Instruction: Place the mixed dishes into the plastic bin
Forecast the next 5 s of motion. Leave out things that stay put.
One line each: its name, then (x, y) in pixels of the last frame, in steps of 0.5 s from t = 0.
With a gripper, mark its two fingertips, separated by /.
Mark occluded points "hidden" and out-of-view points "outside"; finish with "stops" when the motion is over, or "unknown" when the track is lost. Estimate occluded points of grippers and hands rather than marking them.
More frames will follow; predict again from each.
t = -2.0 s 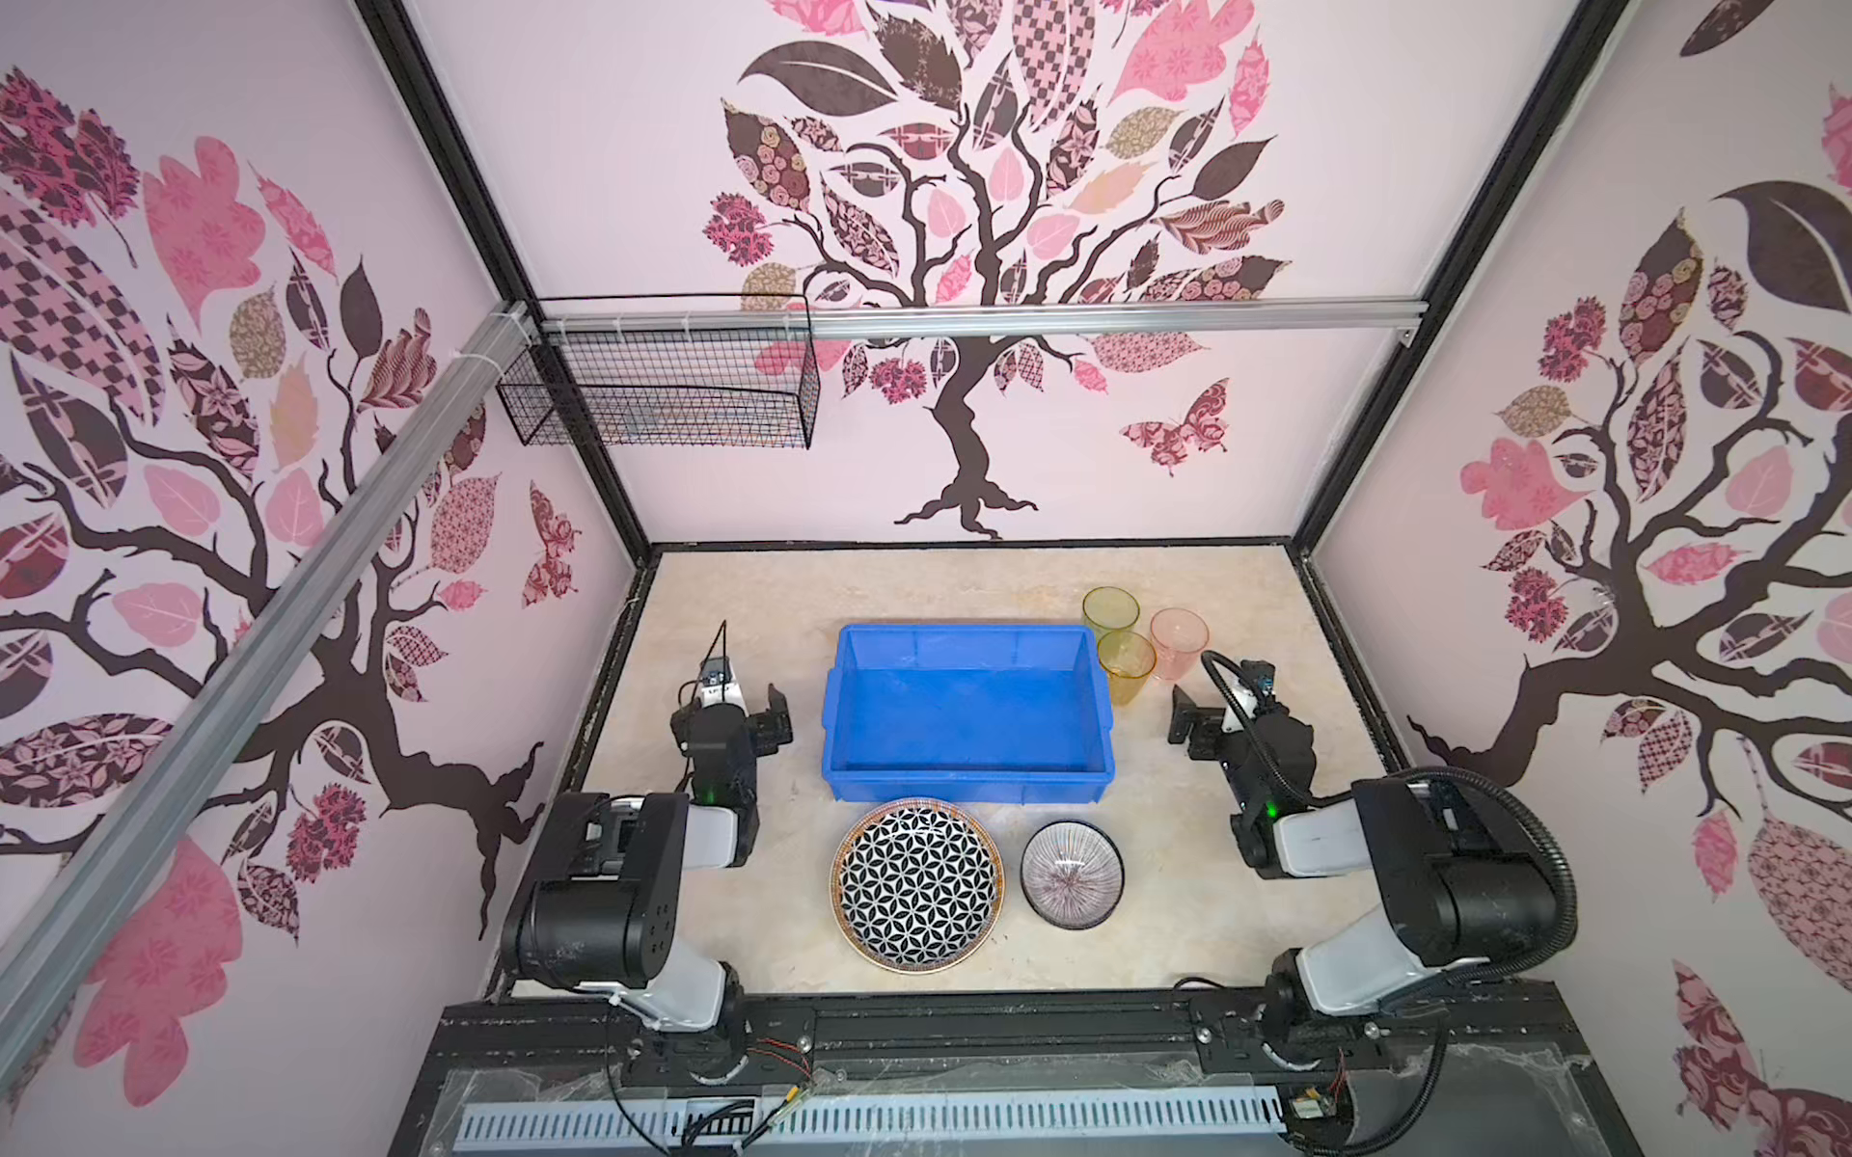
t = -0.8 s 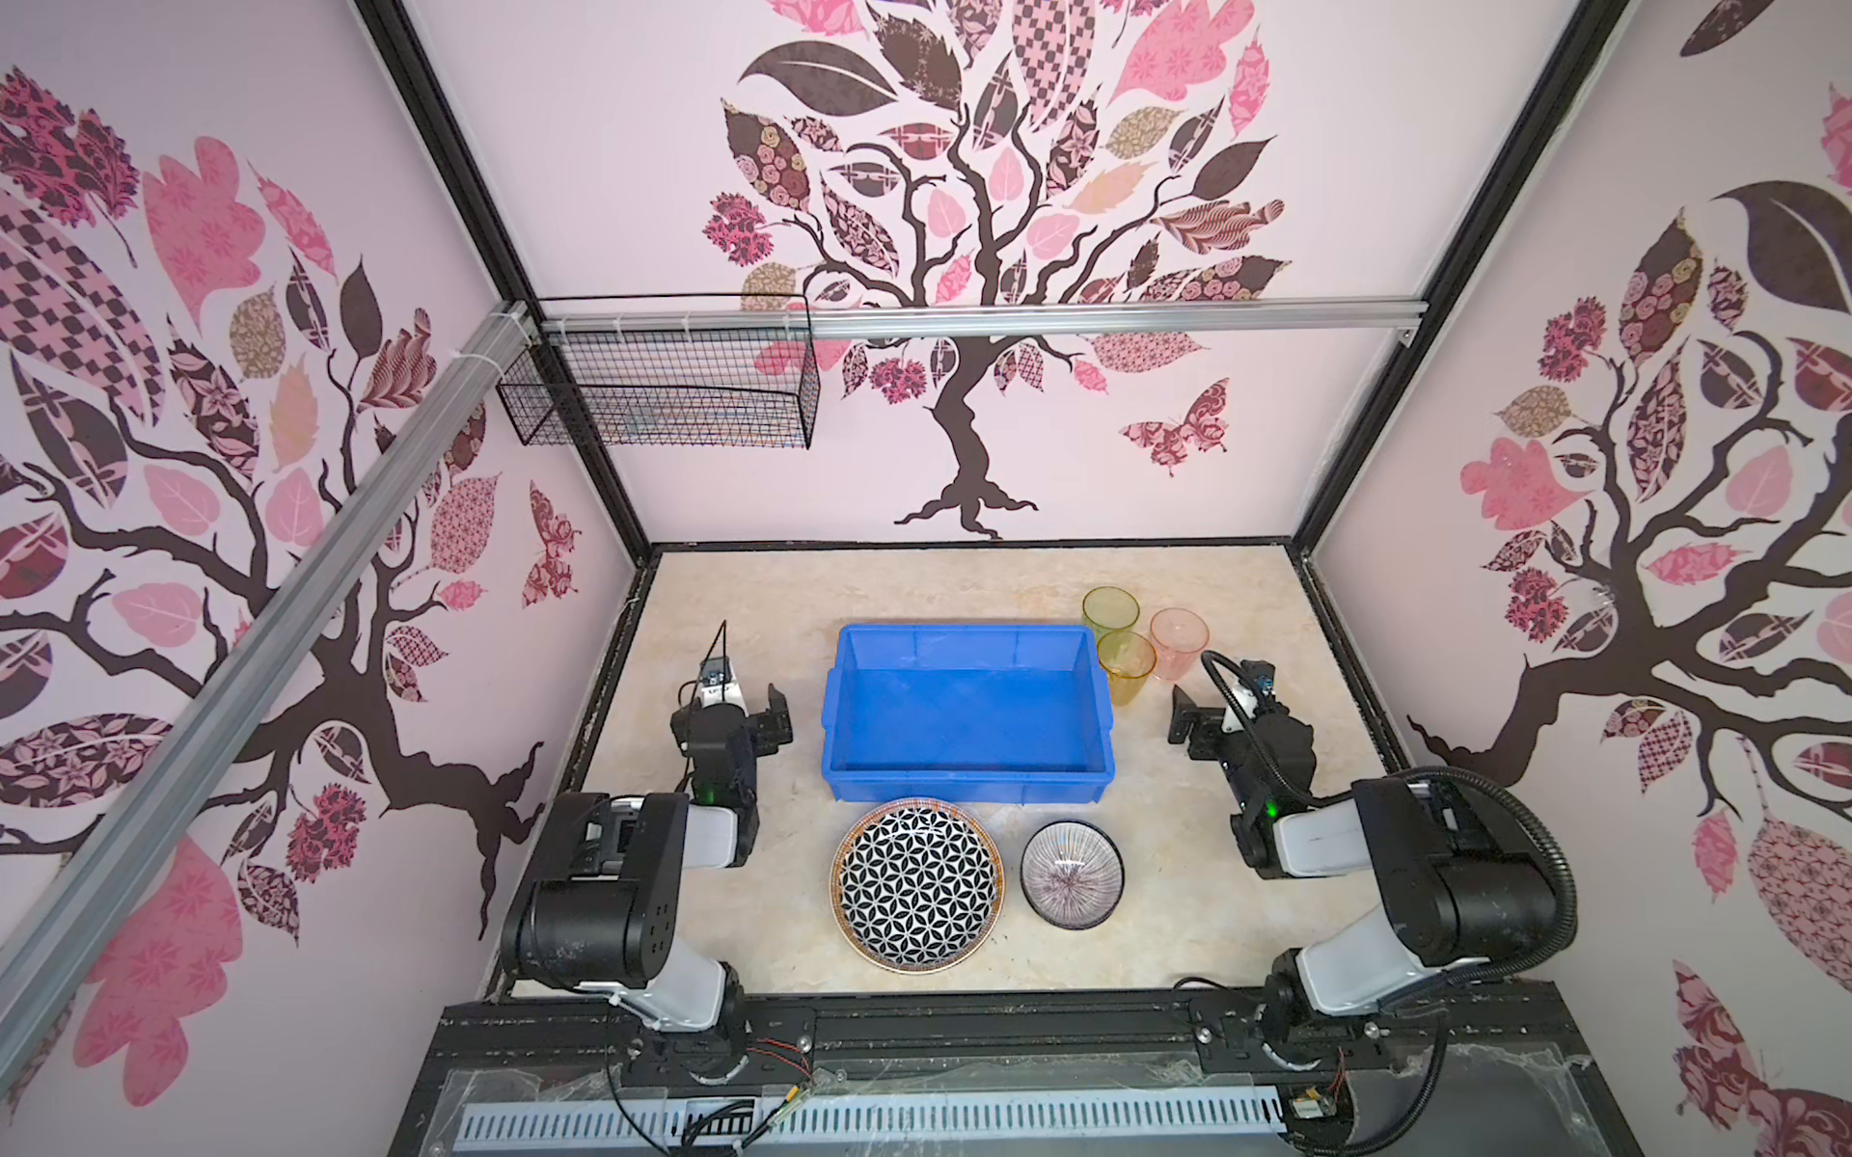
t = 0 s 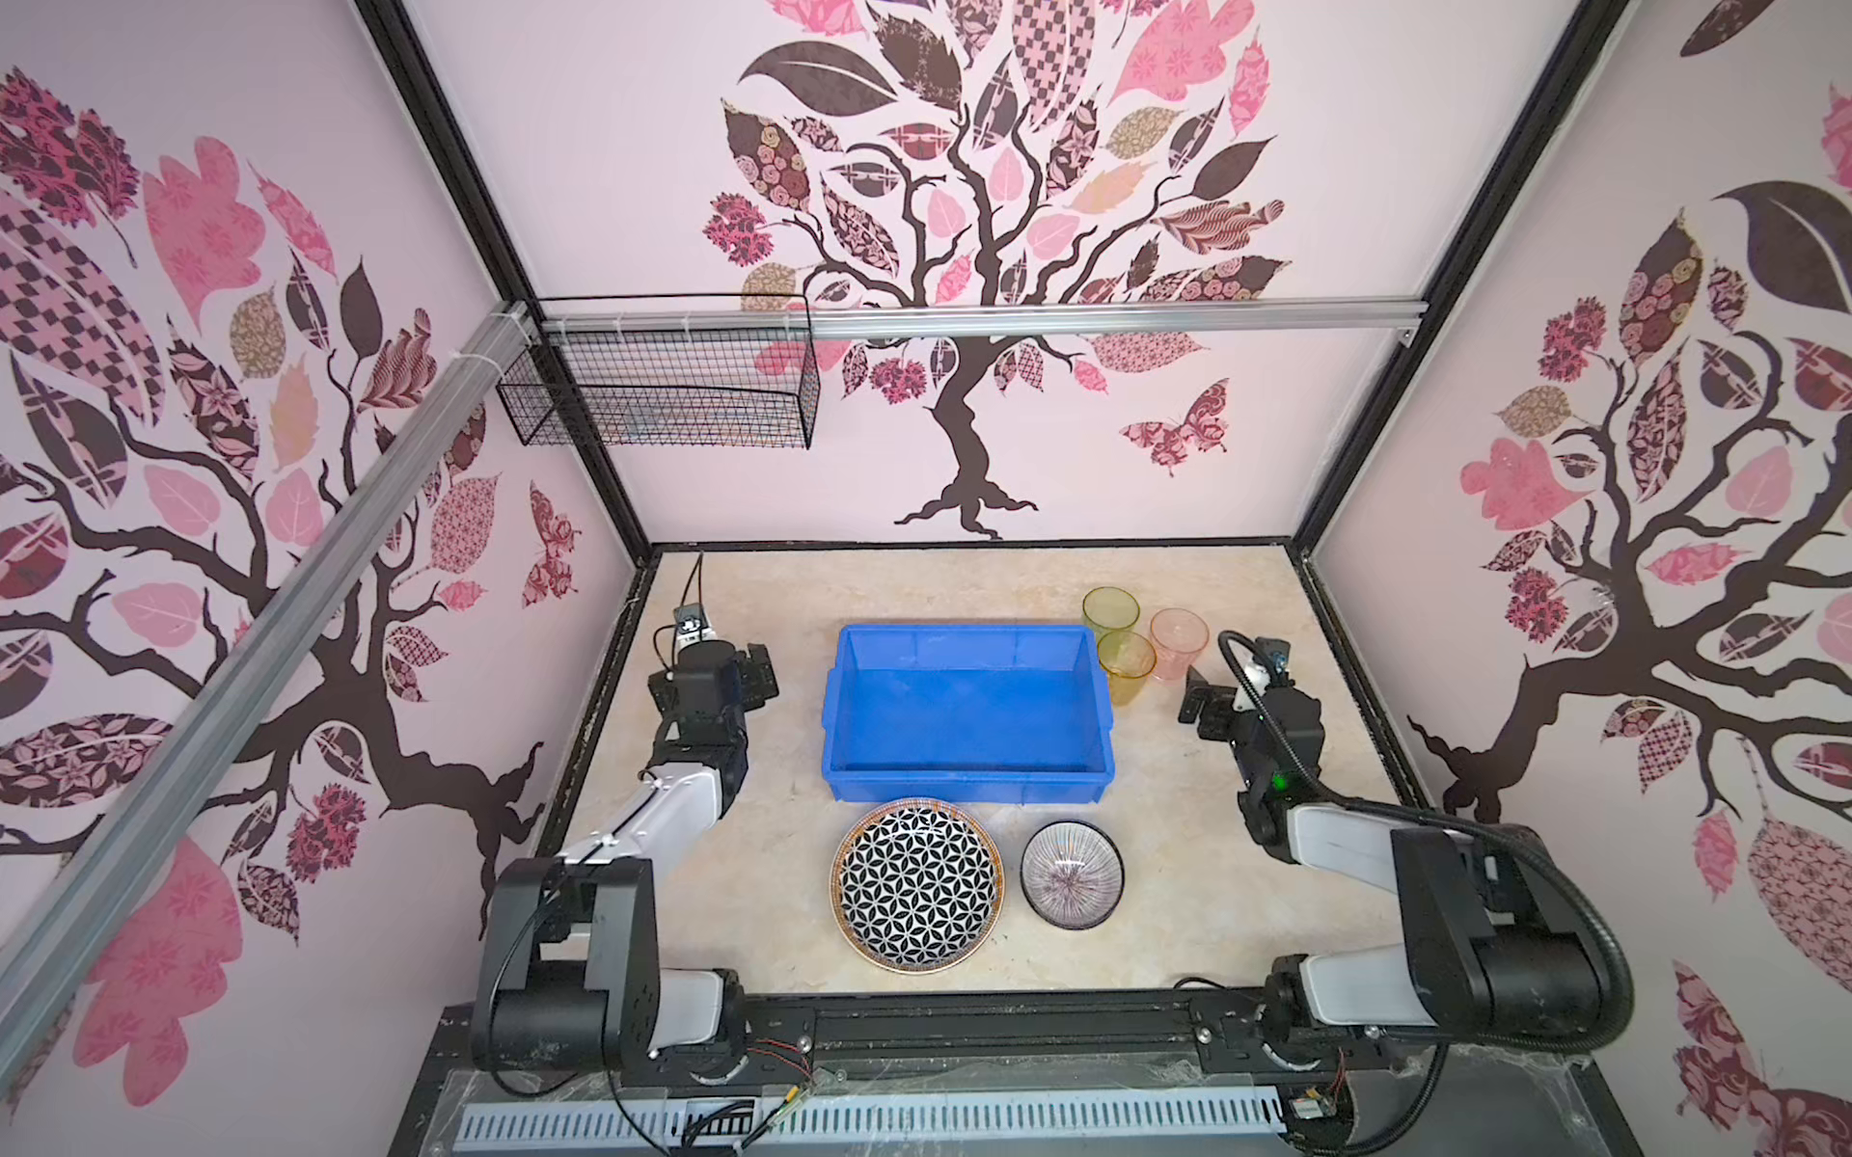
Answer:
left gripper: (663, 668)/(758, 648) (706, 686)/(781, 679) (737, 744)/(791, 727) (787, 806)/(819, 774) (808, 849)/(831, 819) (826, 872)/(849, 849) (842, 886)/(862, 863) (842, 892)/(862, 869) (841, 897)/(862, 874) (840, 903)/(860, 880) (837, 909)/(856, 888)
right gripper: (1192, 674)/(1276, 677) (1157, 646)/(1228, 651) (1104, 700)/(1153, 713) (1006, 803)/(1045, 846) (982, 853)/(1016, 894) (973, 853)/(1001, 893) (978, 850)/(1001, 888) (976, 848)/(996, 886) (972, 846)/(992, 880) stops

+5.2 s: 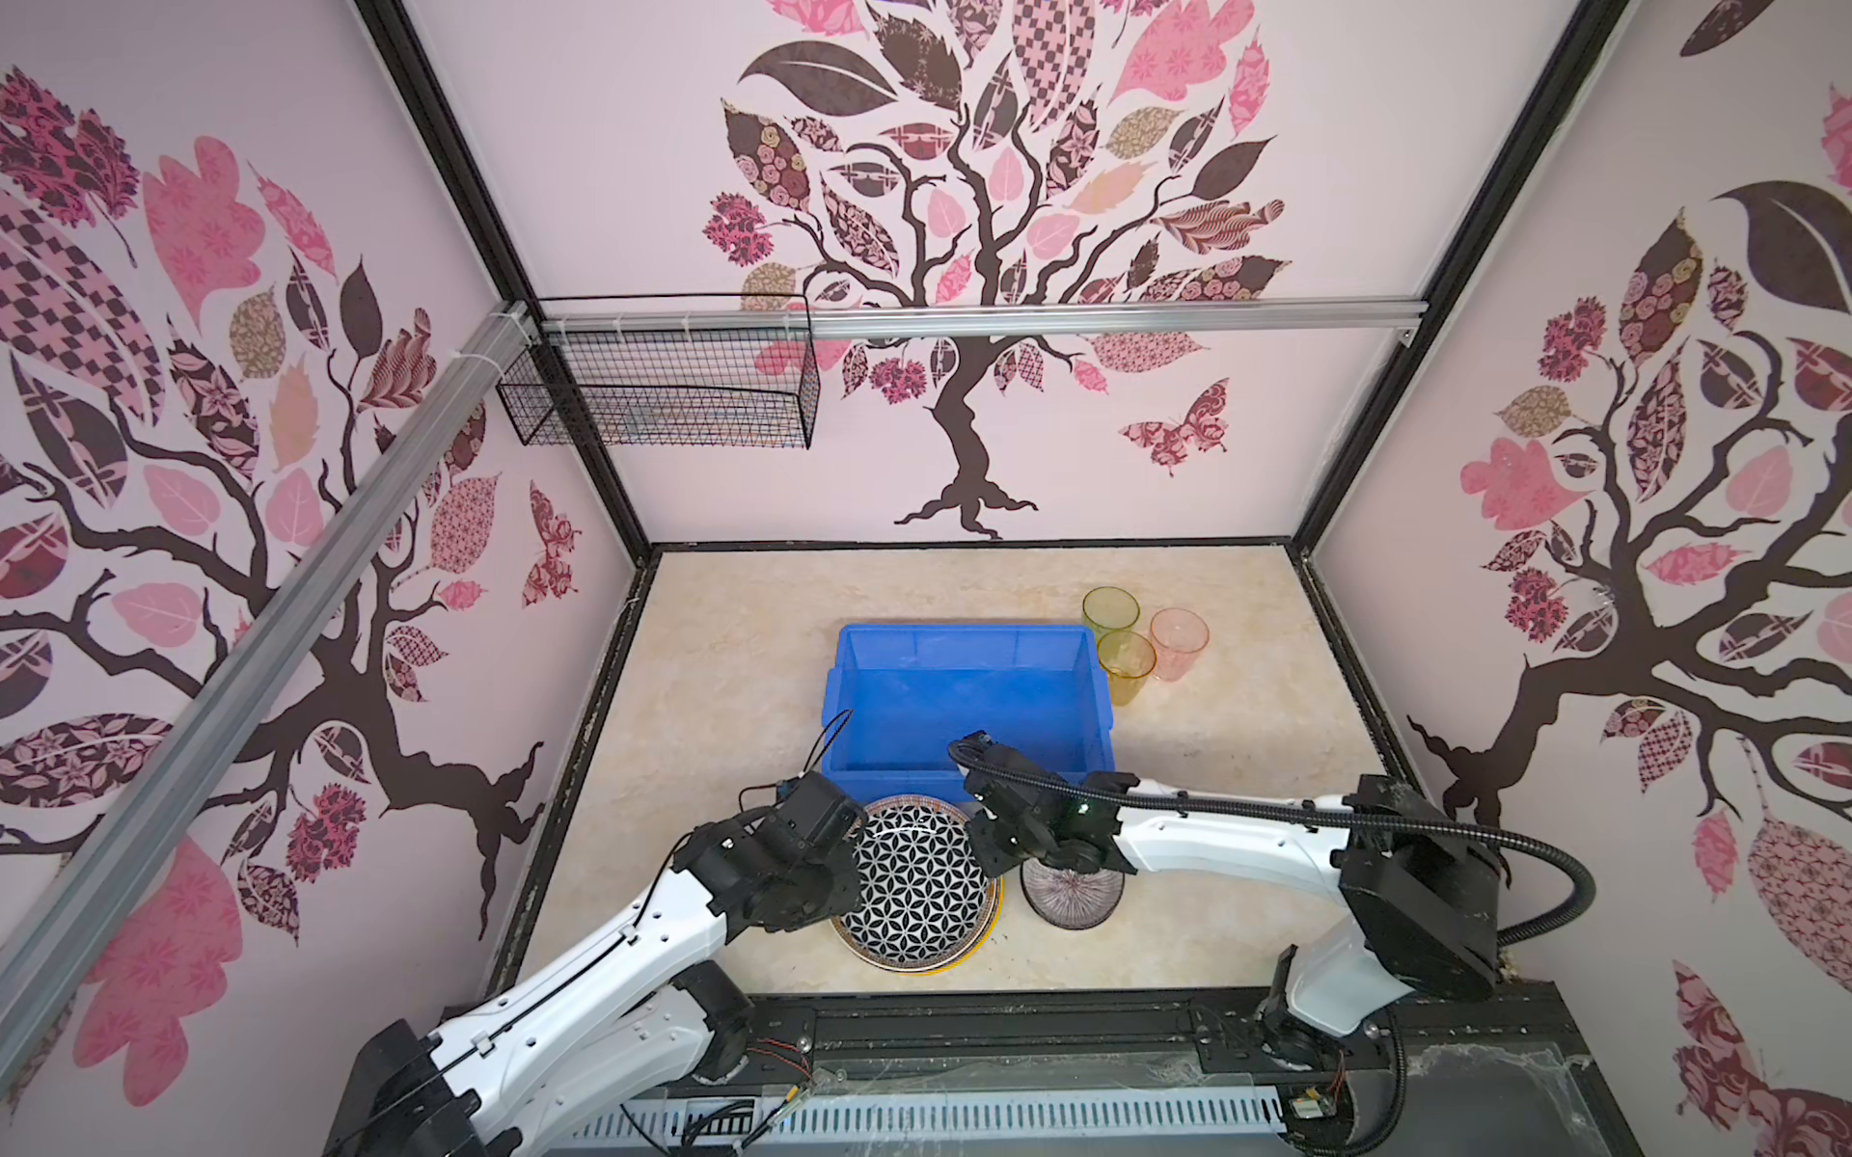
black and white geometric plate: (912, 882) (909, 885) (907, 887) (901, 894) (898, 899) (899, 900) (890, 898) (889, 887) (904, 847) (932, 768) (942, 703)
left gripper: (836, 911)/(854, 891) (835, 915)/(852, 896) (834, 918)/(851, 901) (833, 920)/(851, 905) (831, 918)/(846, 903) (830, 915)/(843, 902) (822, 912)/(835, 901) (817, 899)/(832, 887) (827, 853)/(842, 840) (858, 767)/(873, 754) (873, 700)/(888, 688)
right gripper: (969, 839)/(987, 871) (968, 840)/(986, 872) (967, 841)/(984, 873) (964, 848)/(984, 880) (966, 857)/(986, 891) (969, 861)/(989, 896) (957, 850)/(986, 885) (959, 827)/(996, 866) (988, 791)/(1030, 841) (1018, 774)/(1061, 833) (1023, 778)/(1068, 839)

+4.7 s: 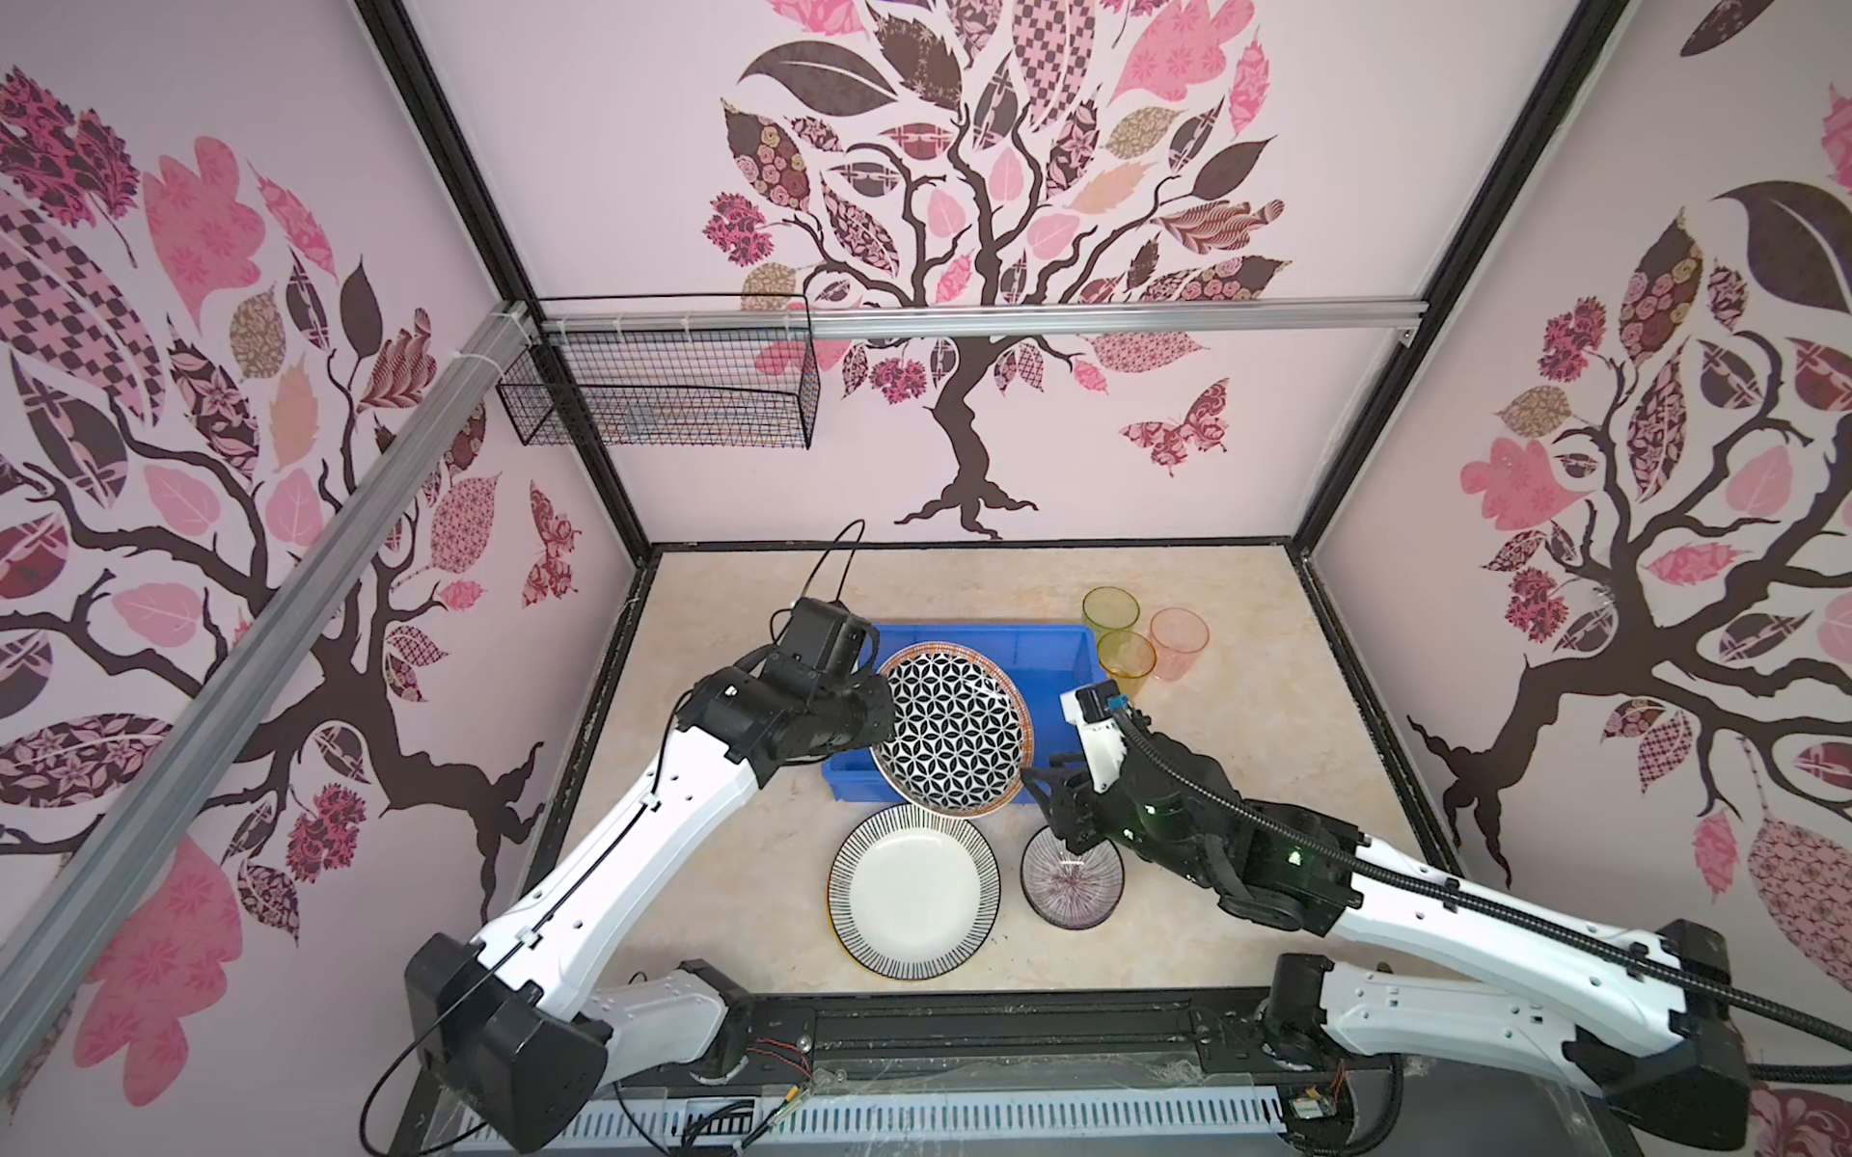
black and white geometric plate: (949, 729) (937, 686) (949, 691) (950, 697) stops
left gripper: (877, 726)/(891, 714) (871, 683)/(885, 671) (888, 683)/(903, 671) (894, 689)/(909, 677) (897, 692)/(911, 680) (891, 697)/(906, 686) (888, 703)/(903, 691) (883, 709)/(900, 691) (878, 711)/(898, 691) (869, 708)/(889, 686) (857, 710)/(877, 685)
right gripper: (1024, 778)/(1068, 839) (1022, 778)/(1068, 839) (1019, 781)/(1062, 842) (1009, 787)/(1052, 848) (998, 793)/(1041, 853) (992, 798)/(1036, 853) (987, 801)/(1033, 856) (984, 807)/(1030, 859) (981, 814)/(1028, 864) (977, 825)/(1022, 873) (975, 837)/(1014, 881)

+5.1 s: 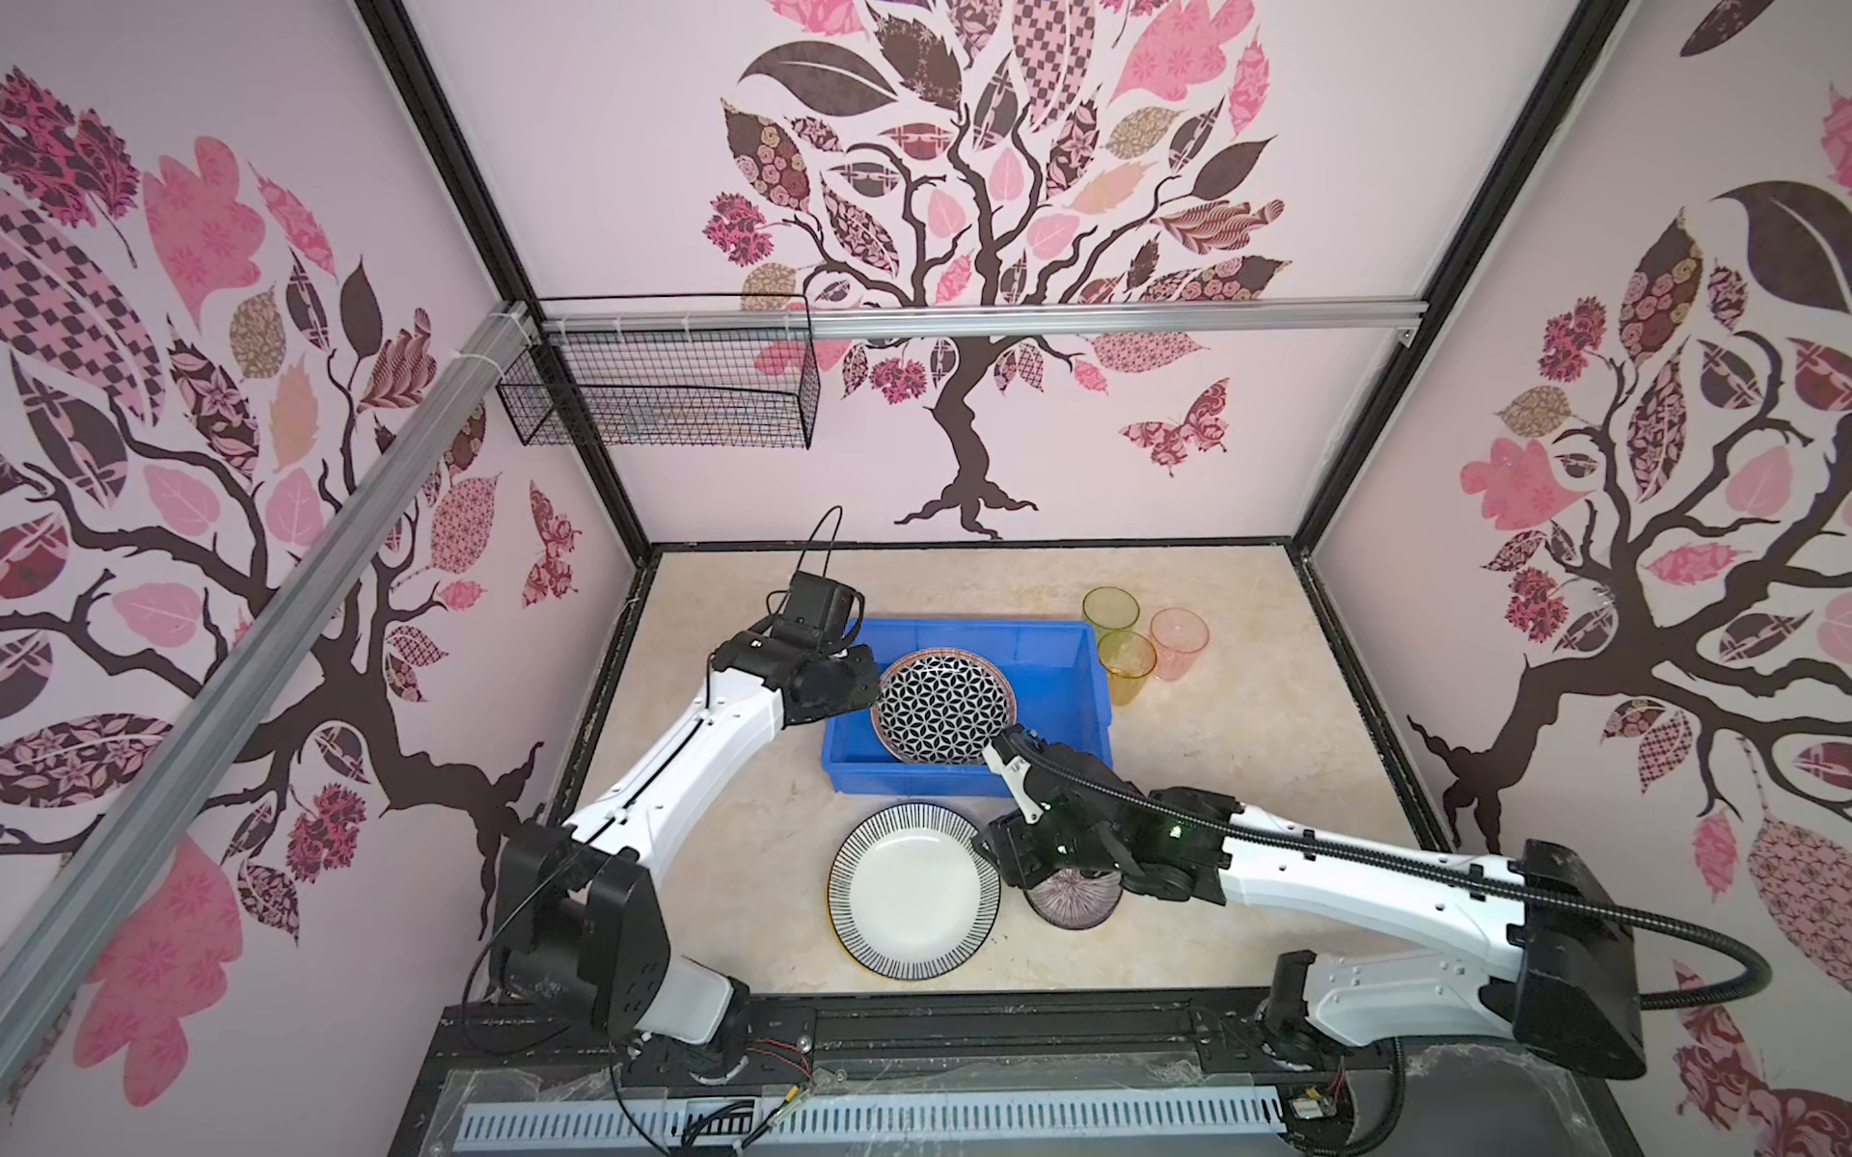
left gripper: (854, 712)/(874, 686) (830, 769)/(851, 743) (819, 836)/(839, 810) (824, 851)/(844, 828) (829, 867)/(849, 844) (839, 885)/(860, 865) (833, 897)/(853, 877) (830, 911)/(854, 891) (828, 914)/(851, 897) stops

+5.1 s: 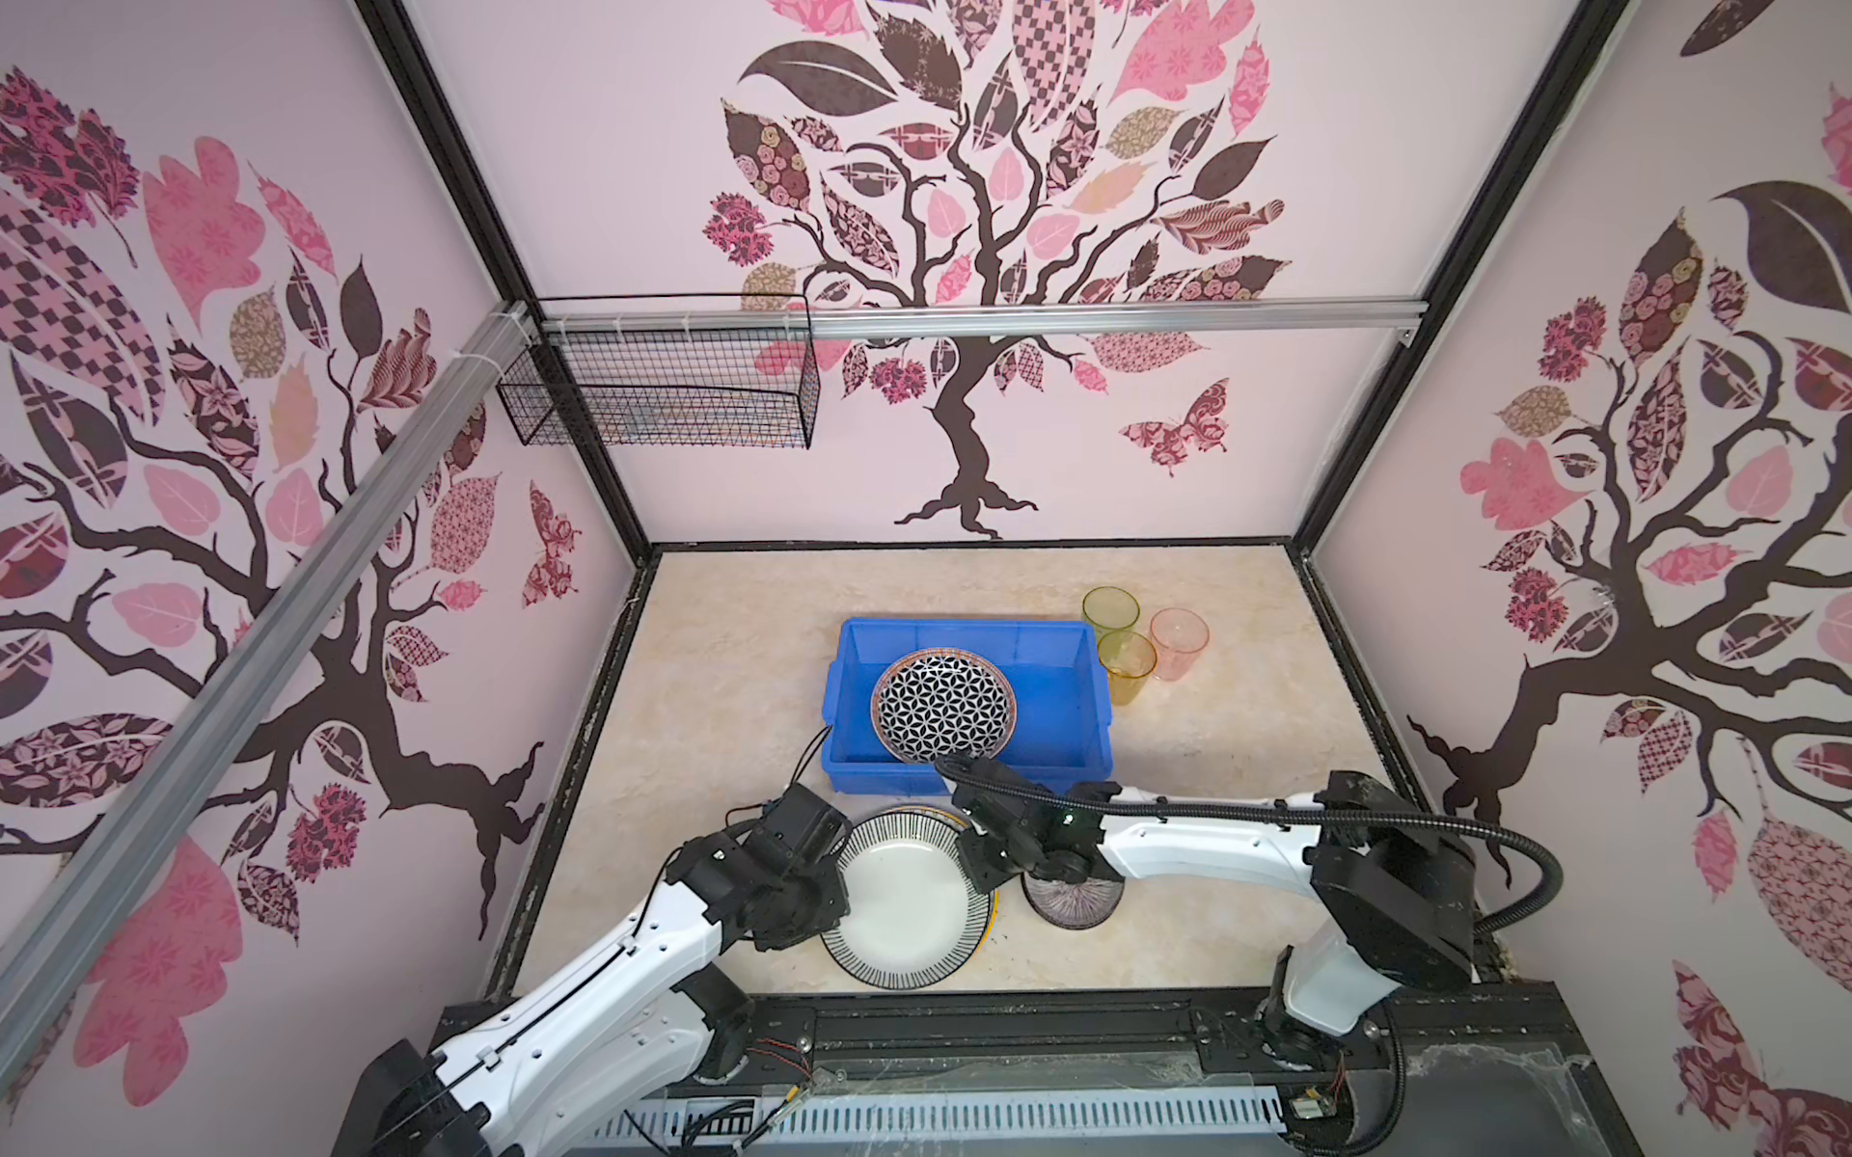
white plate with striped rim: (906, 900) (906, 899) (898, 893) (884, 881) (883, 855) (900, 791) (925, 717) (936, 689) stops
left gripper: (830, 920)/(845, 908) (830, 916)/(845, 905) (825, 909)/(840, 897) (814, 894)/(828, 883) (810, 866)/(826, 855) (829, 801)/(847, 790) (857, 725)/(875, 713) (877, 690)/(894, 679) (887, 686)/(903, 676) stops
right gripper: (955, 850)/(981, 888) (955, 850)/(981, 888) (954, 849)/(982, 887) (957, 839)/(989, 881) (972, 826)/(1009, 874) (995, 813)/(1035, 866) (1017, 801)/(1057, 859) stops

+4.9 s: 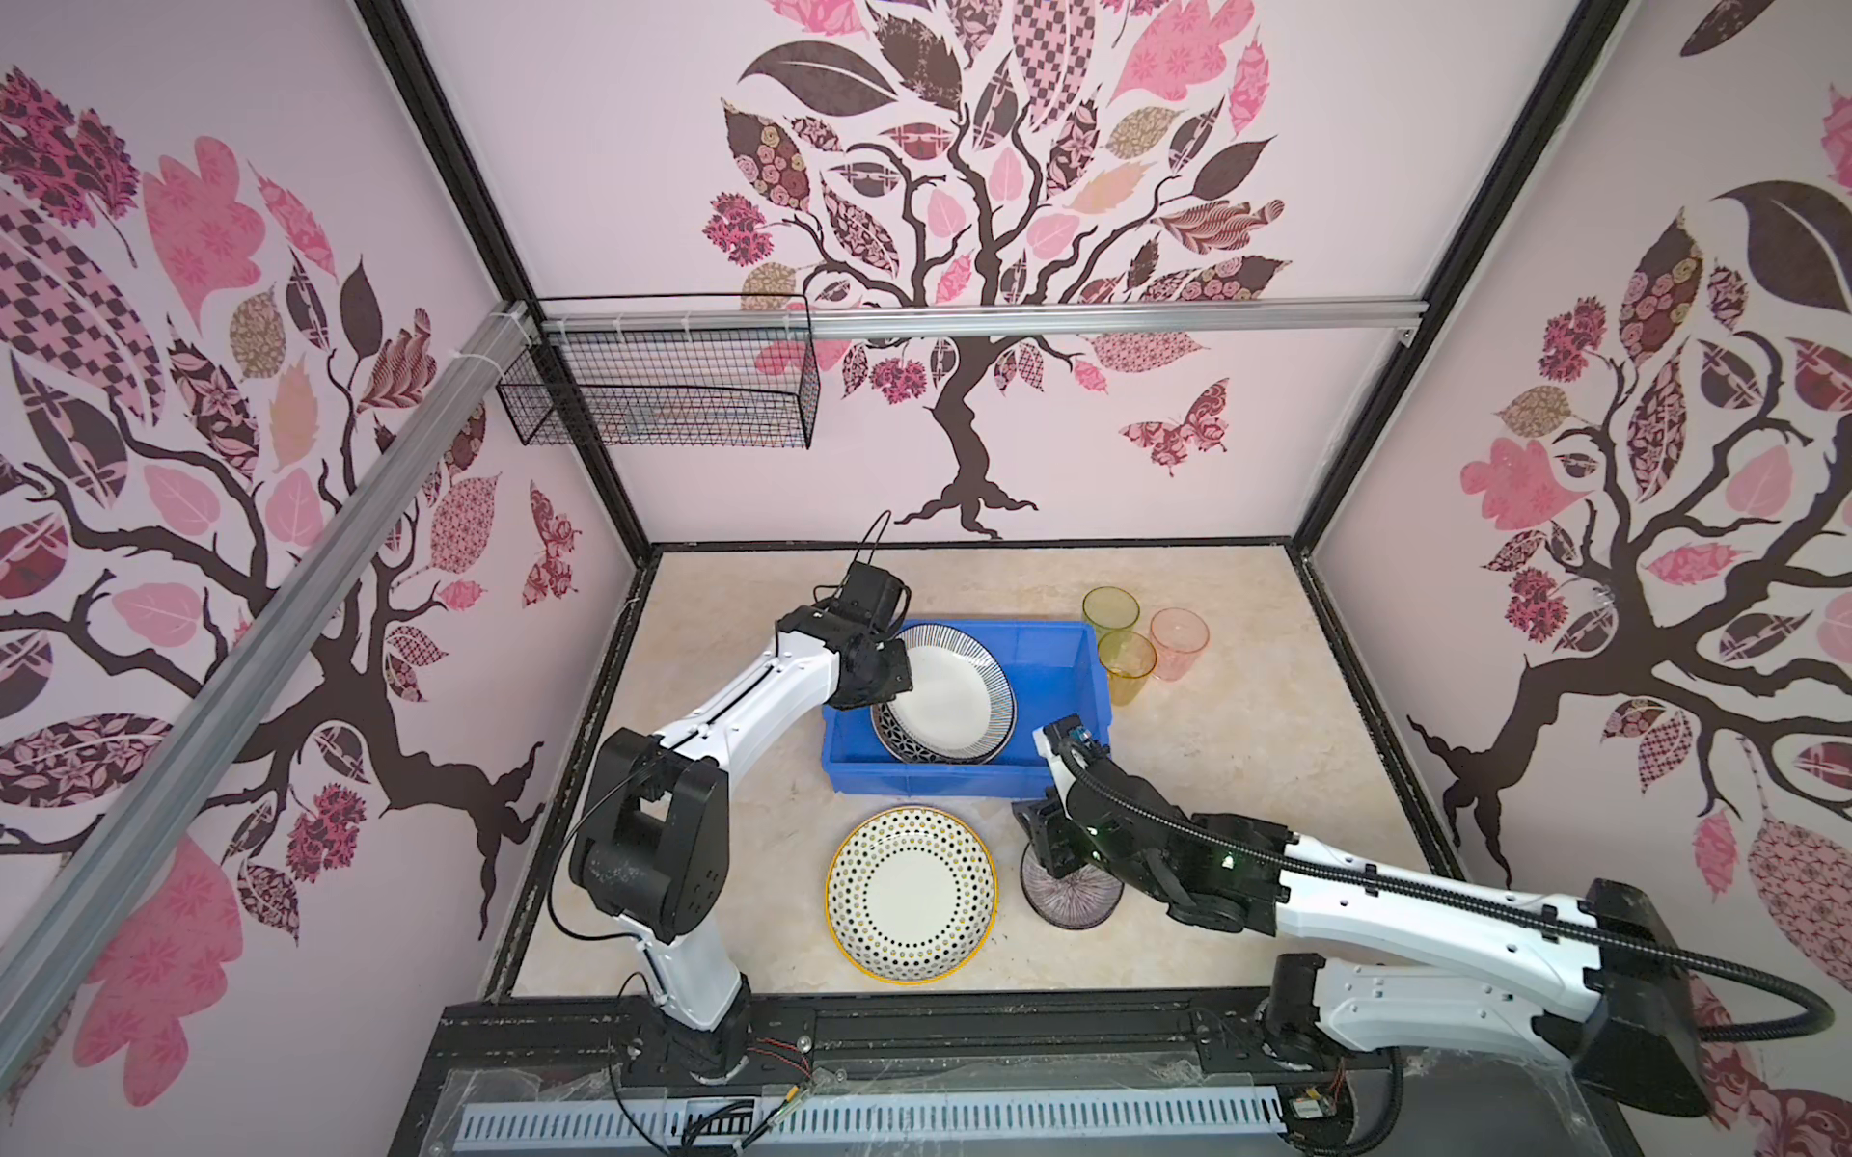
left gripper: (894, 688)/(909, 677) (889, 693)/(906, 684) (891, 700)/(908, 691) (894, 703)/(912, 692) (893, 706)/(911, 697) (888, 710)/(907, 697) (882, 712)/(902, 697) (880, 712)/(900, 697) (873, 716)/(896, 701) stops
right gripper: (1013, 807)/(1053, 868) (1010, 812)/(1051, 870) (1005, 818)/(1045, 876) (997, 825)/(1038, 880) (992, 828)/(1032, 883) (988, 834)/(1029, 884) stops

